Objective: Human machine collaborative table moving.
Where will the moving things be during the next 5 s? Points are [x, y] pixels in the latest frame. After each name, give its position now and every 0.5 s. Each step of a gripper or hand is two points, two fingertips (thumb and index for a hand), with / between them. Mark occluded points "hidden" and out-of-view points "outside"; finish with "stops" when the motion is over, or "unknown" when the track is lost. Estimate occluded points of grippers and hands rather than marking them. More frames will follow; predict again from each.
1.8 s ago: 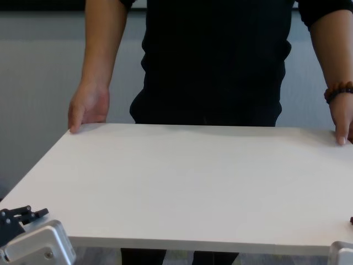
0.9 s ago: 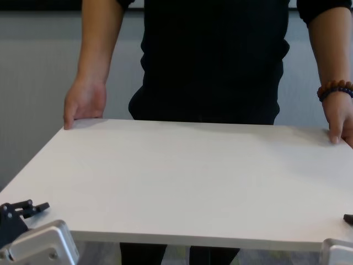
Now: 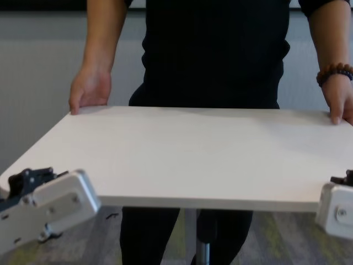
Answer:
white tabletop: [197, 158] [203, 145] [206, 139] [209, 133] [212, 128] [211, 132] [212, 137] [213, 139] [211, 141] [210, 144] [209, 147]
left gripper: [67, 173]/[71, 189] [80, 157]/[84, 173] [93, 148]/[96, 164] [105, 142]/[108, 157] [117, 136]/[120, 150] [120, 140]/[122, 155] [121, 146]/[124, 161] [119, 147]/[122, 162] [116, 149]/[119, 164] [115, 156]/[118, 171] [115, 162]/[118, 175]
right gripper: [331, 179]/[330, 196] [334, 169]/[332, 185] [333, 163]/[331, 179] [332, 159]/[330, 174] [330, 154]/[328, 169] [326, 156]/[325, 171] [325, 158]/[324, 173] [325, 156]/[323, 171] [319, 160]/[318, 174] [316, 162]/[314, 176] [313, 164]/[312, 178]
hand on the left: [74, 114]/[73, 113] [87, 101]/[82, 101] [94, 95]/[87, 97] [99, 92]/[89, 95] [105, 88]/[92, 92] [105, 94]/[92, 98] [106, 101]/[93, 105] [107, 105]/[93, 111] [105, 106]/[90, 111] [103, 112]/[89, 116] [101, 117]/[88, 122]
hand on the right: [336, 123]/[351, 125] [343, 117]/[352, 116] [346, 113]/[352, 113] [348, 110]/[352, 112] [350, 106]/[352, 110] [346, 110]/[352, 114] [343, 114]/[350, 116] [343, 116]/[347, 116] [339, 119]/[344, 120] [337, 120]/[342, 121] [335, 121]/[340, 123]

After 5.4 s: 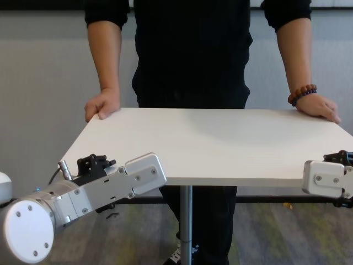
left gripper: [115, 162]/[118, 175] [115, 159]/[118, 176] [114, 156]/[119, 178] [112, 149]/[122, 189] [111, 148]/[124, 200] [82, 157]/[93, 219] [42, 152]/[63, 215] [8, 143]/[36, 204] [0, 144]/[20, 203] [0, 145]/[12, 203] [0, 147]/[7, 204]
right gripper: [313, 163]/[312, 178] [314, 163]/[312, 179] [314, 163]/[313, 181] [314, 157]/[312, 189] [315, 152]/[313, 196] [313, 160]/[313, 210] [323, 147]/[304, 199] [340, 129]/[297, 181] [345, 127]/[292, 179] [331, 123]/[277, 179] [320, 120]/[265, 179]
hand on the left: [101, 118]/[88, 123] [102, 119]/[88, 123] [103, 120]/[89, 124] [103, 122]/[89, 126] [101, 123]/[87, 127] [101, 123]/[87, 128] [101, 124]/[87, 129] [100, 125]/[86, 131] stops
hand on the right: [335, 121]/[340, 123] [335, 122]/[340, 123] [335, 122]/[340, 123] [334, 123]/[340, 124] [332, 125]/[337, 126] [327, 128]/[333, 126] [325, 126]/[332, 124] [324, 123]/[331, 121] stops

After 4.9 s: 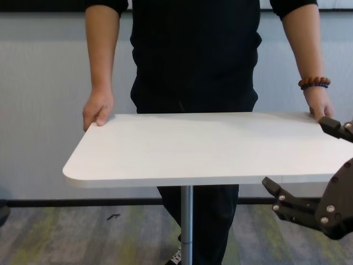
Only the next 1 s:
left gripper: [0, 146]/[6, 202] [0, 148]/[12, 206] [0, 148]/[13, 206]

